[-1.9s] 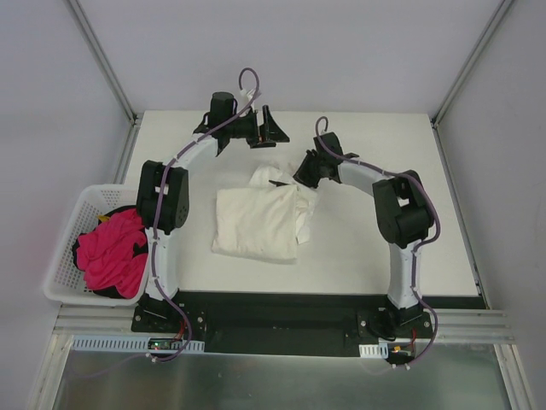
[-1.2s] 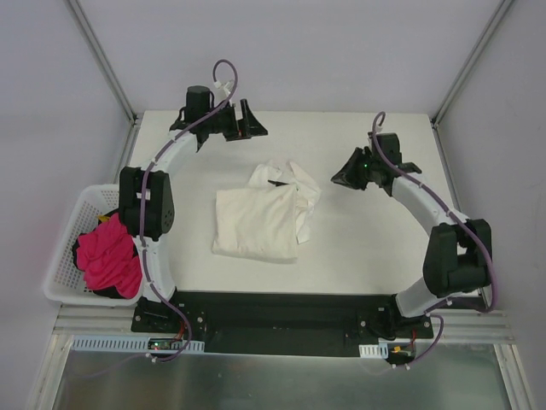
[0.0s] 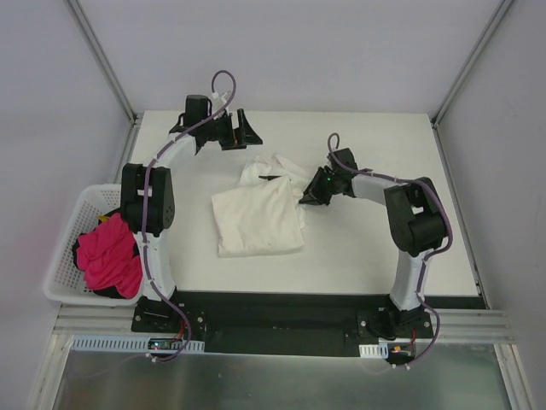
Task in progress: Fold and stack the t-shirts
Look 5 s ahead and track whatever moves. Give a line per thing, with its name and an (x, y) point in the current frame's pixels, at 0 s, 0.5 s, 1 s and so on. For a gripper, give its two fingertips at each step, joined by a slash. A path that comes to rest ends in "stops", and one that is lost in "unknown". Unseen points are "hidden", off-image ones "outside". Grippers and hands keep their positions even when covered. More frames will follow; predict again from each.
robot's left gripper: (247, 145)/(262, 140) (239, 157)/(256, 151) (221, 184)/(240, 178) (220, 221)/(238, 214) (206, 230)/(226, 220) (207, 236)/(228, 225) (215, 231)/(234, 221) (221, 230)/(240, 220) (233, 227)/(252, 218) (236, 226)/(251, 220) (242, 219)/(246, 217)
robot's right gripper: (299, 200)/(300, 201) (308, 187)/(314, 192) (313, 194)/(322, 201) (303, 199)/(312, 205) (301, 190)/(311, 196) (297, 179)/(308, 185) (285, 191)/(295, 196) (294, 203)/(304, 209) (287, 208)/(297, 213) (283, 213)/(285, 214) (282, 215)/(282, 215)

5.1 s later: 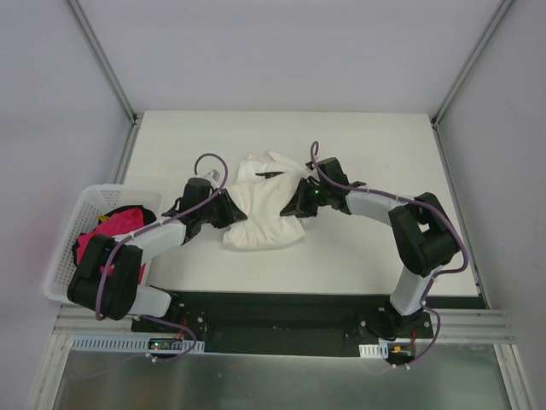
plain white folded t-shirt: (264, 213) (264, 204) (266, 197) (267, 189) (270, 187) (270, 189) (270, 191) (270, 179) (271, 178) (268, 190) (269, 192)
robot's left gripper: (242, 218)/(246, 216) (244, 198)/(248, 197) (244, 188)/(249, 187) (251, 179)/(256, 177) (260, 174)/(264, 173) (258, 185)/(262, 183) (255, 184)/(259, 183) (257, 159)/(261, 158) (255, 154)/(259, 153) (256, 169)/(261, 168) (257, 176)/(261, 175)
robot's right gripper: (282, 215)/(282, 215) (279, 206)/(279, 206) (280, 199)/(281, 199) (280, 187)/(280, 187) (282, 186)/(282, 186) (285, 189)/(285, 189) (285, 189)/(285, 189) (287, 179)/(287, 179) (289, 174)/(289, 174) (291, 195)/(291, 196) (296, 193)/(298, 195)

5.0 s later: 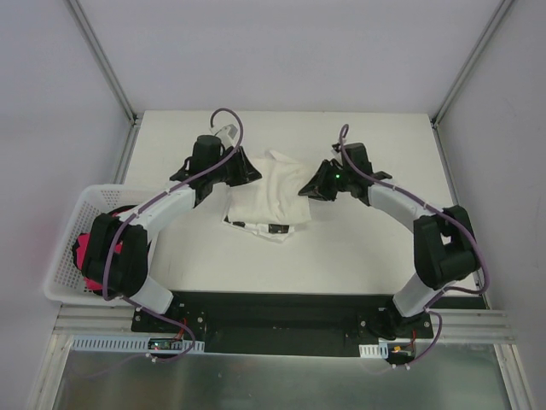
plain white folded t-shirt: (270, 192) (286, 191) (288, 192) stops
robot's left gripper: (257, 176)/(261, 175) (261, 161)/(265, 160) (262, 164)/(266, 163) (258, 180)/(262, 179) (253, 171)/(261, 169) (234, 170)/(246, 168) (239, 180)/(250, 178) (246, 173)/(256, 171) (252, 173)/(259, 172) (256, 173)/(256, 173) (253, 178)/(254, 177)
robot's right gripper: (300, 193)/(301, 193) (325, 174)/(325, 174) (314, 176)/(324, 185) (333, 166)/(343, 175) (329, 175)/(343, 186) (326, 181)/(340, 192) (325, 181)/(337, 193) (323, 183)/(335, 194) (326, 183)/(335, 193) (328, 183)/(335, 190) (328, 181)/(334, 189)

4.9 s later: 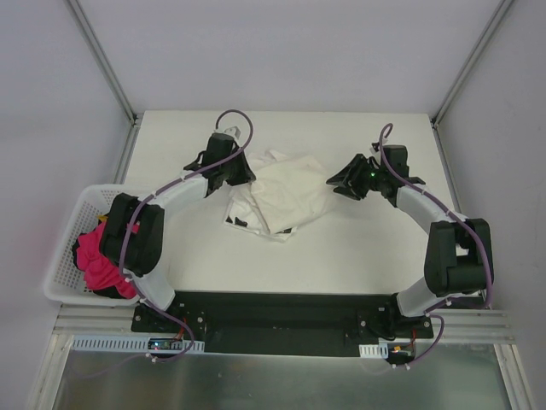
plain white folded t-shirt: (290, 191) (289, 192) (287, 192) (285, 194) (276, 196) stops
robot's left gripper: (254, 177)/(255, 177) (245, 175)/(246, 175) (245, 187)/(246, 187) (243, 179)/(244, 179) (241, 157)/(243, 157) (255, 179)/(256, 179) (256, 178)/(259, 178) (238, 178)/(264, 174) (239, 175)/(264, 171) (239, 176)/(264, 173) (241, 181)/(263, 179)
robot's right gripper: (328, 182)/(334, 189) (326, 179)/(333, 187) (326, 179)/(335, 190) (321, 202)/(332, 213) (313, 207)/(324, 219) (314, 199)/(324, 211) (309, 158)/(318, 168) (303, 158)/(311, 169) (289, 156)/(296, 165) (286, 173)/(286, 173) (288, 170)/(288, 170)

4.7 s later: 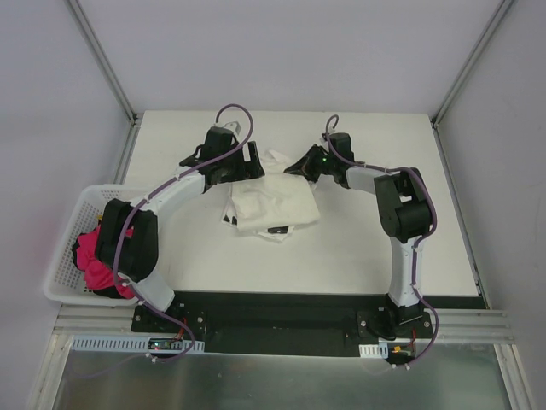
robot's left gripper: (240, 176)/(264, 173) (242, 182)/(262, 179) (243, 185)/(263, 183) (245, 186)/(264, 183) (246, 187)/(265, 184) (246, 187)/(265, 184) (245, 186)/(264, 184) (246, 187)/(265, 184) (245, 186)/(267, 183) (243, 185)/(268, 182) (222, 140)/(249, 136)
robot's right gripper: (286, 172)/(286, 172) (291, 169)/(291, 169) (295, 167)/(297, 169) (301, 161)/(303, 165) (298, 160)/(301, 164) (299, 163)/(299, 163) (301, 162)/(301, 162) (307, 161)/(307, 161) (310, 168)/(310, 168) (316, 164)/(318, 167) (305, 153)/(305, 153)

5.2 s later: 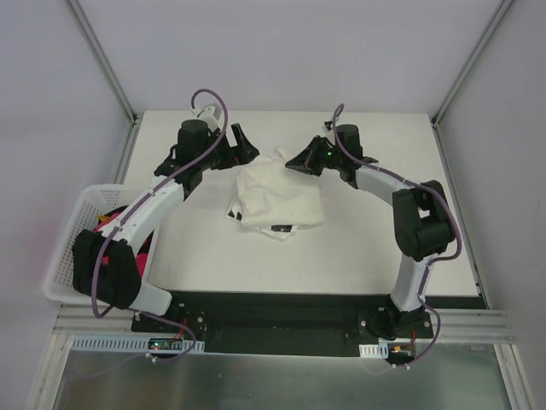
plain white folded t-shirt: (281, 195) (284, 195) (288, 196) (288, 195) (288, 195) (288, 195) (288, 195) (285, 195) (273, 196) stops
robot's left gripper: (234, 156)/(258, 151) (260, 190)/(277, 181) (262, 190)/(278, 181) (256, 181)/(275, 175) (254, 174)/(273, 168) (258, 179)/(277, 173) (266, 170)/(284, 164) (265, 174)/(283, 167) (263, 175)/(281, 167) (252, 160)/(270, 152) (248, 160)/(267, 153)
robot's right gripper: (287, 165)/(287, 165) (282, 179)/(282, 179) (292, 177)/(292, 177) (310, 156)/(312, 160) (308, 179)/(316, 192) (330, 187)/(339, 202) (328, 193)/(335, 208) (295, 190)/(302, 203) (284, 195)/(290, 206) (285, 200)/(286, 203) (283, 196)/(285, 199)

